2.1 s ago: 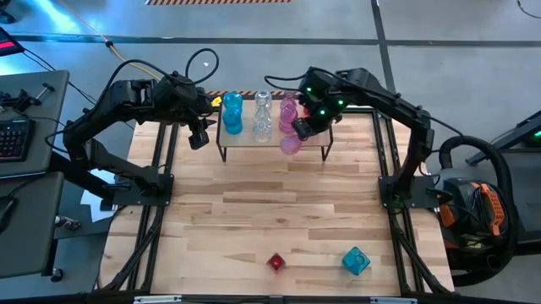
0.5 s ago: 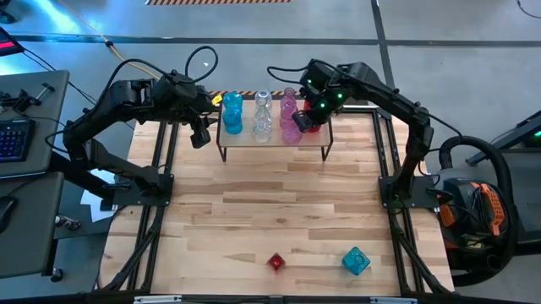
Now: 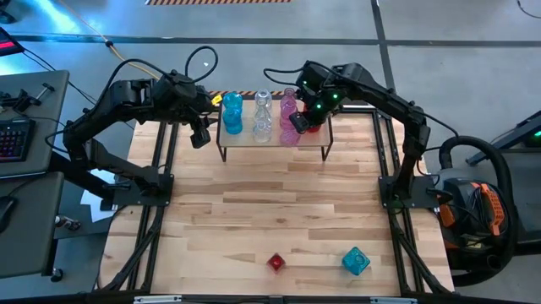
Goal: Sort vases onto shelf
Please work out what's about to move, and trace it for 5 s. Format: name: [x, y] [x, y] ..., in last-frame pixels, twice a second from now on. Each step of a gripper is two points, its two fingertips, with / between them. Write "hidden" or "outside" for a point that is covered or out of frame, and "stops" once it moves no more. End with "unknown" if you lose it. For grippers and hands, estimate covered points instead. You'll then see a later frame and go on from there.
robot's right gripper: [301, 131]/[301, 131] [300, 129]/[301, 129] [301, 126]/[301, 126] [299, 127]/[301, 127] [299, 127]/[301, 127] [301, 127]/[303, 126] [300, 123]/[301, 122] [300, 123]/[301, 123] [298, 122]/[300, 121] [297, 120]/[298, 120] [295, 119]/[297, 119]

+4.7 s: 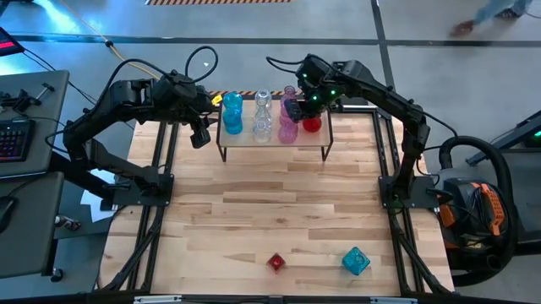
robot's right gripper: [296, 120]/[297, 119] [295, 118]/[298, 118] [291, 118]/[295, 118] [291, 118]/[295, 117] [292, 113]/[296, 112] [300, 126]/[304, 125] [300, 167]/[303, 164] [292, 212]/[296, 209] [282, 235]/[286, 233] [278, 255]/[281, 252] [279, 262]/[282, 260]

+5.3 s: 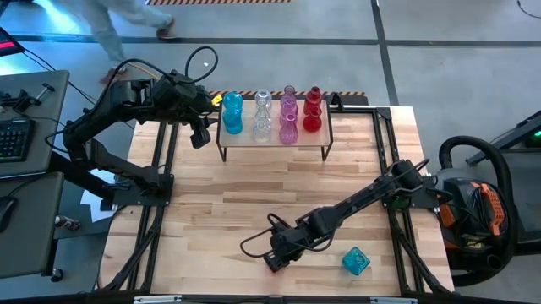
square red glass vase: [276, 263] [276, 263] [281, 260] [290, 220] [300, 174] [306, 150] [310, 145] [314, 139] [314, 134] stops
robot's right gripper: [277, 264]/[281, 262] [279, 263]/[280, 263] [286, 258]/[286, 258] [303, 220]/[303, 220] [306, 167]/[306, 167] [310, 140]/[310, 140] [323, 142]/[323, 142] [320, 137]/[320, 137] [319, 132]/[319, 132] stops

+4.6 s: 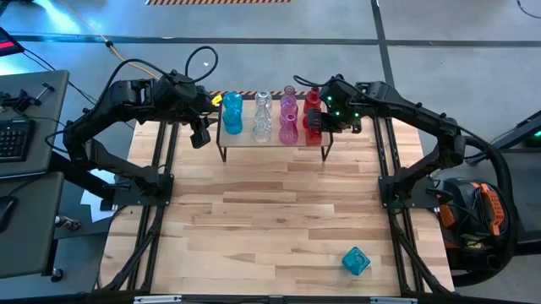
robot's right gripper: [319, 130]/[319, 130] [318, 130]/[318, 130] [319, 128]/[320, 129] [319, 127]/[320, 127] [318, 125]/[320, 125] [318, 124]/[321, 124] [323, 126]/[329, 127] [342, 172]/[348, 170] [353, 213]/[360, 212] [362, 247]/[369, 247] [364, 260]/[371, 260]

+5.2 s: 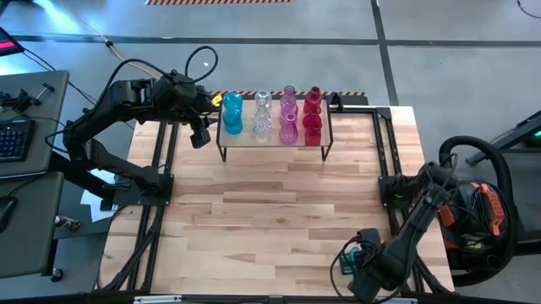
square teal glass vase: [356, 261] [356, 261] [352, 259] [339, 250] [317, 237] [296, 219] [288, 194] [277, 191] [265, 193] [252, 195] [252, 196]
robot's right gripper: [365, 261]/[372, 260] [362, 260]/[369, 260] [362, 258]/[363, 258] [348, 251]/[349, 251] [327, 232]/[327, 232] [302, 213]/[302, 213] [289, 187]/[289, 187] [278, 181]/[278, 181] [266, 187]/[266, 187] [254, 189]/[254, 189] [253, 191]/[253, 191]

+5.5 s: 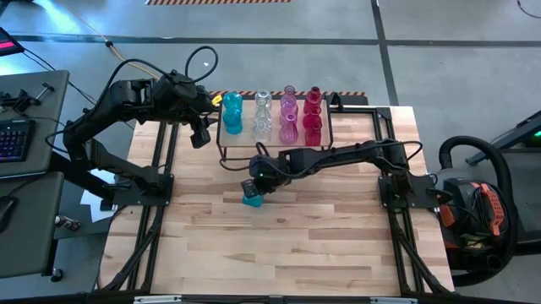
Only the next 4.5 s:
robot's left gripper: [215, 111]/[218, 119] [215, 111]/[218, 119] [215, 111]/[218, 119] [215, 111]/[218, 119] [215, 111]/[218, 119] [215, 111]/[218, 119] [215, 111]/[218, 119] [215, 111]/[218, 119] [217, 109]/[220, 118] [231, 129]/[233, 137]
robot's right gripper: [255, 191]/[255, 191] [256, 191]/[258, 190] [260, 186]/[263, 185] [278, 146]/[280, 144] [317, 153]/[317, 152] [329, 171]/[329, 171] [329, 178]/[329, 178] stops

